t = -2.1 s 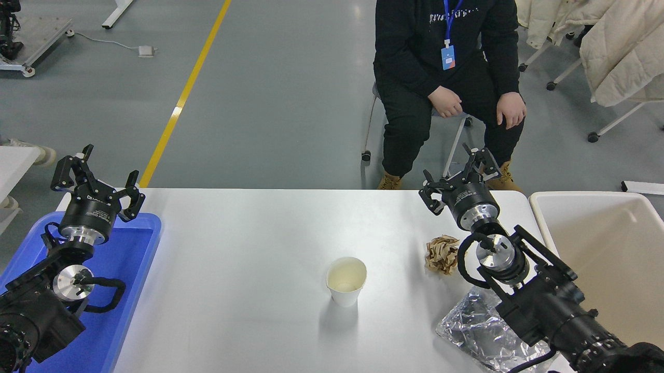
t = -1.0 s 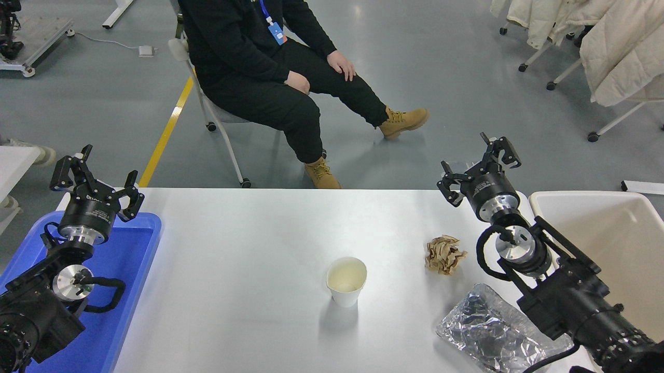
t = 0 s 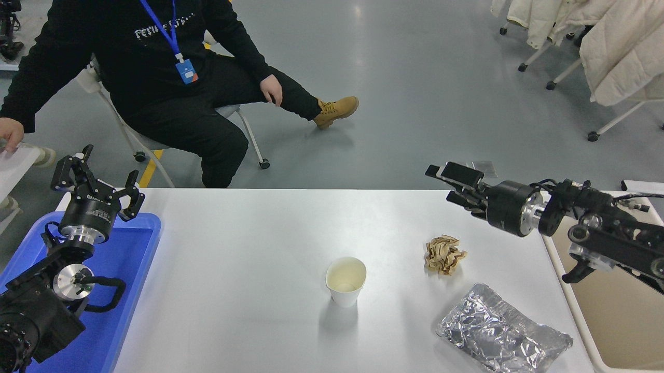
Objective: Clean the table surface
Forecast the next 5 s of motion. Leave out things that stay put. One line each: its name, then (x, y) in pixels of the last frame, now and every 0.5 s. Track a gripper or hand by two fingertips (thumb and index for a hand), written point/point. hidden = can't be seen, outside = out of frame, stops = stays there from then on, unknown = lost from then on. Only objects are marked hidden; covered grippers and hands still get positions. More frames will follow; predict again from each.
white paper cup: (347, 281) (347, 281) (347, 281) (347, 281) (348, 281) (356, 281) (377, 270) (445, 222) (539, 188) (609, 183) (638, 224)
human hand on the left: (20, 140)/(9, 154) (25, 142)/(7, 154) (25, 142)/(6, 155) (24, 143)/(5, 160) (27, 147)/(18, 165) (35, 149)/(32, 167) (38, 148)/(34, 168) (38, 146)/(31, 164) (43, 131)/(34, 144) (94, 111)/(90, 124) (99, 84)/(98, 96)
human hand on the right: (268, 98)/(278, 105) (229, 122)/(235, 130) (207, 125)/(214, 133) (184, 125)/(192, 134) (175, 119)/(183, 128) (172, 123)/(180, 133) (171, 127)/(178, 136) (169, 127)/(175, 135) (152, 130)/(159, 137) (135, 126)/(143, 133) (129, 124)/(137, 131)
robot's right gripper: (428, 166)/(445, 190) (372, 241)/(404, 240) (354, 269)/(388, 268) (347, 279)/(382, 279) (352, 282)/(367, 282) (363, 286)/(363, 286) (372, 280)/(372, 280) (450, 220)/(450, 220) (556, 186)/(556, 186) (630, 180)/(630, 180) outside

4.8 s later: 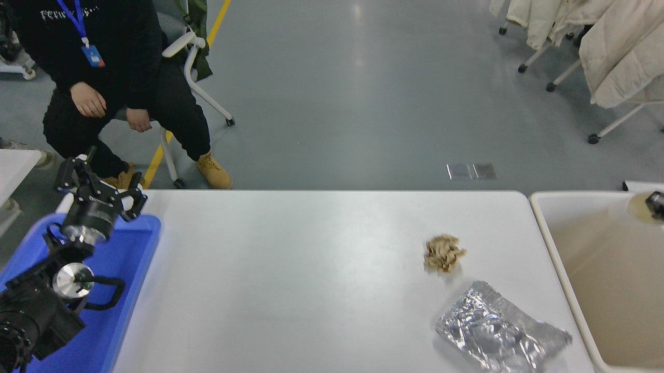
white paper cup: (637, 209) (641, 255) (638, 285) (620, 323) hidden hidden hidden hidden hidden hidden hidden
human hand on the left: (104, 102)/(102, 114) (91, 48)/(92, 60) (114, 70)/(120, 81) (121, 109)/(120, 120) (121, 106)/(120, 118) (115, 95)/(117, 106) (113, 83)/(116, 92) (113, 71)/(116, 79) (115, 65)/(119, 74) (109, 57)/(112, 65) (50, 35)/(49, 45)
human hand on the right: (130, 124)/(138, 132) (128, 124)/(135, 130) (127, 122)/(134, 128) (124, 122)/(133, 130) (123, 123)/(126, 133) (149, 120)/(156, 130) (150, 111)/(159, 120) (139, 96)/(147, 105) (135, 89)/(142, 98) (110, 47)/(122, 55) (116, 62)/(127, 69)
robot's right gripper: (652, 209)/(652, 209) outside (652, 288)/(652, 288) (620, 262)/(650, 300) (600, 224)/(620, 262) (556, 139)/(553, 181) (486, 123)/(463, 161) (475, 133)/(442, 163) (466, 150)/(434, 177) (501, 135)/(466, 164) (475, 146)/(464, 182)

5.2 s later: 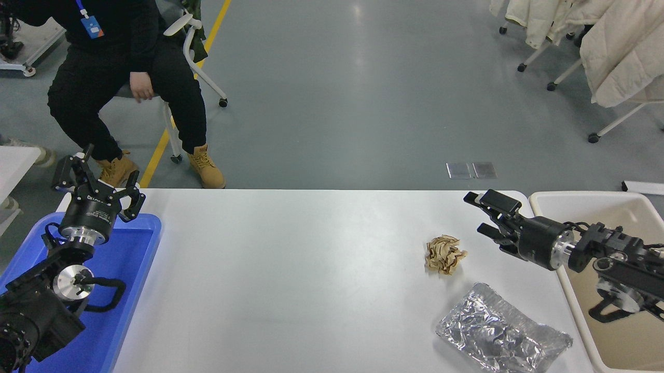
silver foil bag: (500, 331) (500, 331) (500, 331) (500, 331) (500, 331) (500, 331) (496, 342) (553, 315) (616, 285) (645, 250) (648, 226)
human hand on the left: (12, 23)/(8, 35) (32, 16)/(27, 30) (17, 18)/(12, 29) (33, 45)/(25, 56) (70, 86)/(58, 98) (72, 94)/(61, 106) (75, 103)/(64, 115) (52, 74)/(47, 85) outside outside (63, 35)/(59, 42)
human hand on the right: (133, 93)/(140, 102) outside outside outside (130, 100)/(137, 108) (126, 105)/(133, 112) (123, 109)/(130, 116) (134, 85)/(139, 94) (161, 39)/(172, 48) (159, 46)/(170, 54) (147, 49)/(156, 56)
robot's right gripper: (464, 192)/(474, 221) (531, 282)/(562, 297) (589, 347)/(630, 369) (558, 357)/outside (533, 356)/outside (528, 365)/(528, 365) (528, 365)/(528, 365) (570, 343)/(570, 343) outside outside outside

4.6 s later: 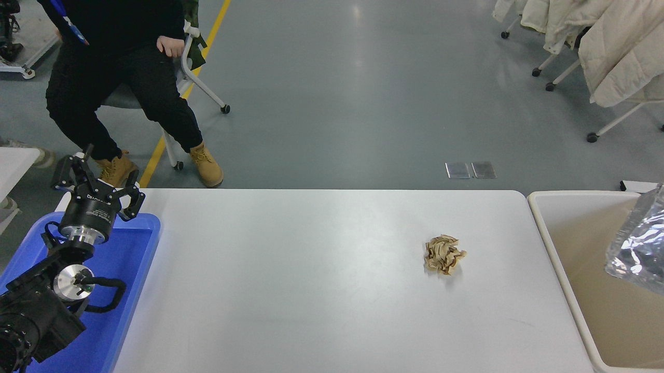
silver foil bag: (652, 242) (646, 222) (637, 224) (611, 241) (600, 247) (598, 249) hidden hidden hidden hidden hidden
human hand on the left: outside (63, 35)/(59, 42) (84, 45)/(82, 52) (93, 44)/(92, 52) stops
human hand on the right: (159, 48)/(169, 56) (143, 49)/(152, 56) (154, 42)/(162, 48) stops
robot's right gripper: outside outside outside (640, 277)/(640, 277) (618, 280)/(618, 280) (617, 263)/(630, 302) (613, 251)/(625, 289) (598, 219)/(606, 257) (575, 155)/(558, 193) (492, 140)/(464, 172) (470, 144)/(437, 170)

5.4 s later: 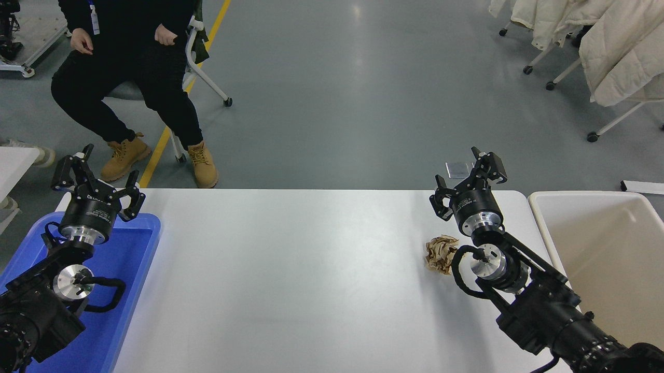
crumpled brown paper ball: (444, 255) (444, 255) (444, 255) (444, 255) (444, 255) (450, 253) (448, 254) (449, 247) (476, 222) (548, 188) (609, 182)
human hand on the left: (91, 45)/(91, 53) outside outside (40, 7)/(26, 6) (47, 14)/(30, 12) (81, 65)/(61, 76) (75, 52)/(62, 62) (66, 36)/(61, 46) (62, 37)/(58, 45) stops
human hand on the right: (156, 38)/(163, 45) (156, 38)/(163, 45) (156, 38)/(163, 45) (156, 38)/(163, 45) (156, 38)/(163, 45) (156, 38)/(163, 45) (156, 38)/(163, 45) (151, 42)/(159, 48) (144, 48)/(152, 54) (143, 49)/(151, 55) (123, 71)/(131, 78)
robot's right gripper: (475, 146)/(441, 172) (424, 154)/(423, 186) (433, 189)/(460, 205) (425, 221)/(458, 223) (424, 254)/(458, 247) (424, 255)/(458, 247) (433, 253)/(437, 252) (440, 248)/(440, 248) (458, 221)/(458, 221) (541, 171)/(543, 171) (603, 157)/(606, 158)

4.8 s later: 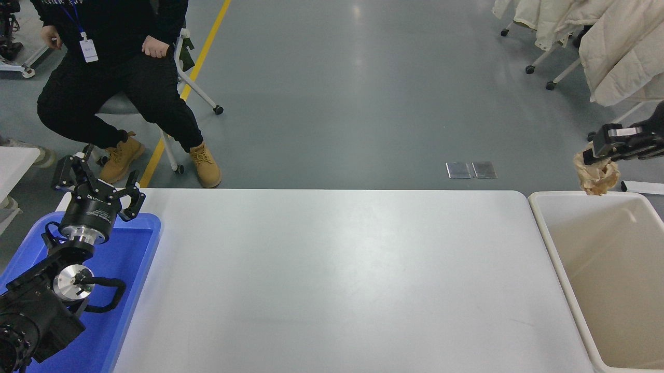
crumpled brown paper ball: (597, 172) (623, 193) (632, 227) (624, 257) (610, 274) (595, 286) hidden hidden hidden hidden hidden
human hand on the left: (59, 40)/(55, 49) (62, 39)/(58, 49) (78, 38)/(79, 49) (81, 58)/(80, 69) (80, 74)/(75, 84) (79, 73)/(75, 82) (79, 73)/(75, 82) (79, 72)/(75, 81) (78, 72)/(75, 81) (77, 72)/(74, 82) (59, 42)/(54, 54)
human hand on the right: (143, 50)/(151, 56) (99, 95)/(107, 103) (107, 96)/(114, 104) (110, 98)/(116, 105) (110, 96)/(117, 103) (109, 96)/(116, 103) (110, 96)/(116, 104) (110, 96)/(116, 104) (111, 98)/(118, 106) stops
robot's right gripper: (586, 157)/(589, 157) (616, 175)/(619, 176) (642, 213)/(644, 215) (638, 246)/(639, 248) (617, 265)/(619, 268) (607, 248)/(628, 286) (609, 246)/(629, 283) outside (654, 139)/(643, 181) (555, 135)/(532, 172) (501, 147)/(470, 176)

